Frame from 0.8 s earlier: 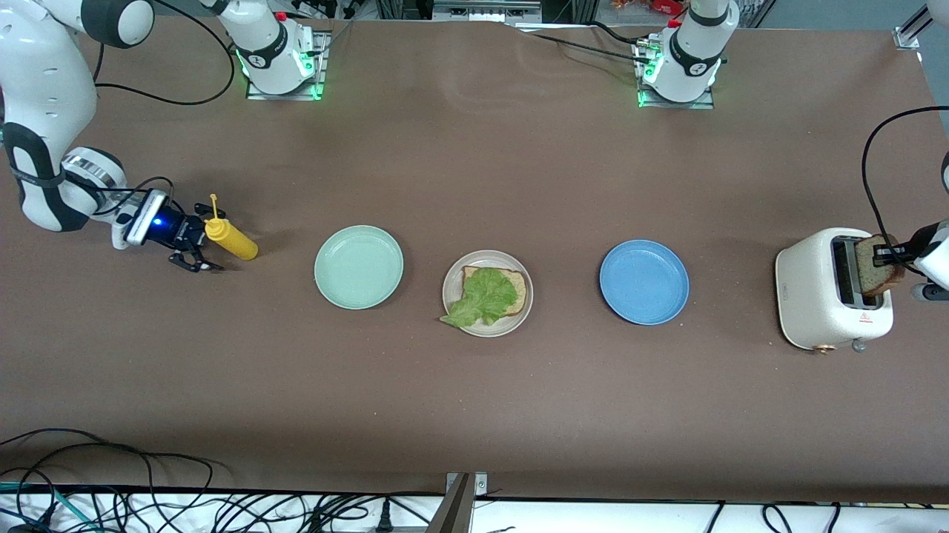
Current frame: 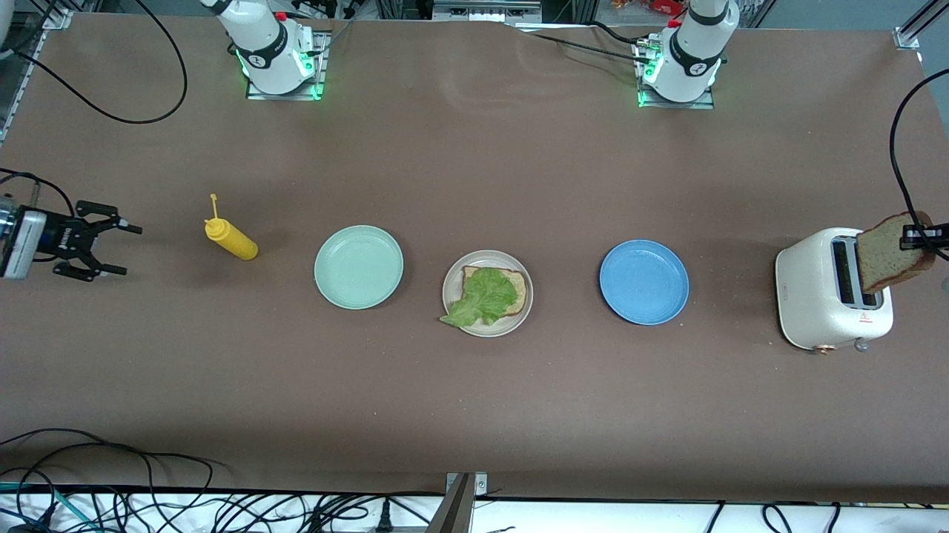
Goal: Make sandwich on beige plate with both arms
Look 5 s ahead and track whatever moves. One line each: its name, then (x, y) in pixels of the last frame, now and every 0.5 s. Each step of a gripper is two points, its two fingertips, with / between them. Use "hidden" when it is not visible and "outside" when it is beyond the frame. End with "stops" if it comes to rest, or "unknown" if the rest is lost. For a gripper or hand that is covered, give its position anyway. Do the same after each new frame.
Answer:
slice of toasted bread: (896, 252) (790, 248) (675, 250) (561, 254) (499, 276) (485, 282) (489, 287) (499, 290) stops
robot's left gripper: (901, 243)/(907, 244) (797, 240)/(802, 241) (671, 242)/(674, 244) (567, 252)/(569, 253) (504, 269)/(507, 270) (489, 275)/(492, 275) (488, 284)/(506, 286) (503, 295)/(535, 298) (502, 296)/(535, 296) (537, 306)/(572, 306) (607, 298)/(648, 299)
robot's right gripper: (127, 269)/(142, 232) (77, 256)/(113, 232) (86, 229)/(138, 236) (99, 219)/(146, 239) (80, 213)/(128, 229) (51, 209)/(107, 219) (33, 201)/(91, 210) stops

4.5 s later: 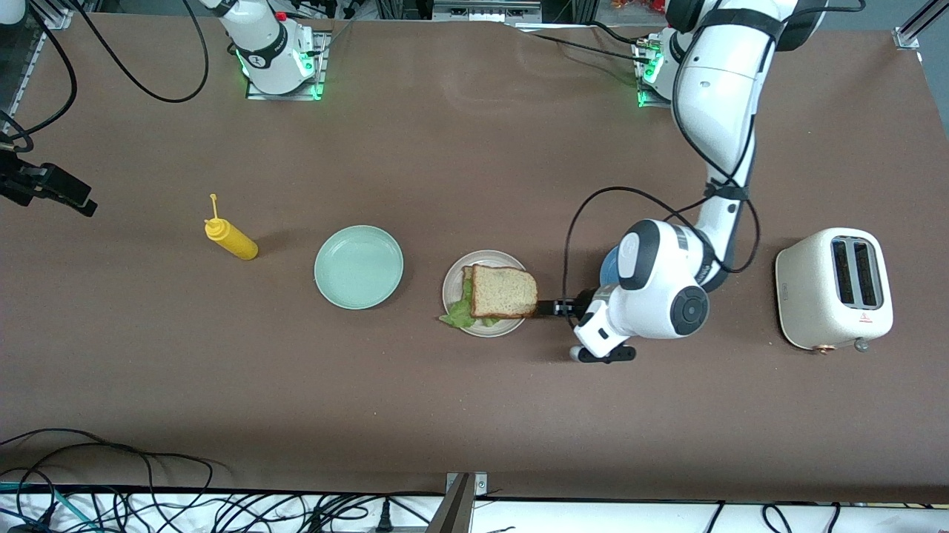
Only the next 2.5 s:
robot's left gripper: (539, 306)/(575, 307) (609, 298)/(651, 299) (666, 295)/(711, 298) (728, 263)/(779, 268) (757, 228)/(812, 233) (783, 213)/(842, 217)

